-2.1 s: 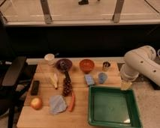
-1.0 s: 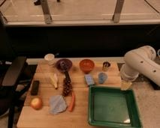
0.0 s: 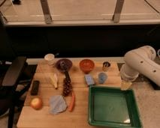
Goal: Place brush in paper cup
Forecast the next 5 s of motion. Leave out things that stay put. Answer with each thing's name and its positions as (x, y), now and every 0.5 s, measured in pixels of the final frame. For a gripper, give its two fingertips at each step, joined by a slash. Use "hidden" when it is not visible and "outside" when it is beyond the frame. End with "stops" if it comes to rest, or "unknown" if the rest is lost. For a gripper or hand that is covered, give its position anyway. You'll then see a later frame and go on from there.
robot's right gripper: (123, 91)/(119, 76) (123, 89)/(118, 74) (114, 82)/(103, 70) (107, 81)/(93, 72) (103, 78)/(89, 70) (90, 71)/(76, 67) (80, 71)/(67, 68) (80, 72)/(67, 68) (75, 73)/(62, 71) (72, 75)/(60, 74) (71, 78)/(60, 78)

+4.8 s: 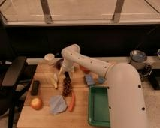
black dish brush: (66, 71) (66, 70) (66, 64) (66, 59) hidden hidden hidden (52, 52) (52, 55) (52, 58) (52, 59)
robot's right gripper: (72, 77)/(60, 77) (68, 78)/(62, 78) (66, 73)/(65, 73) (67, 67)/(66, 67) (65, 58)/(64, 58) (57, 53)/(56, 53) (55, 55)/(54, 55) (54, 58)/(53, 58) (53, 61)/(52, 61) (56, 63)/(50, 63) (59, 64)/(47, 64)

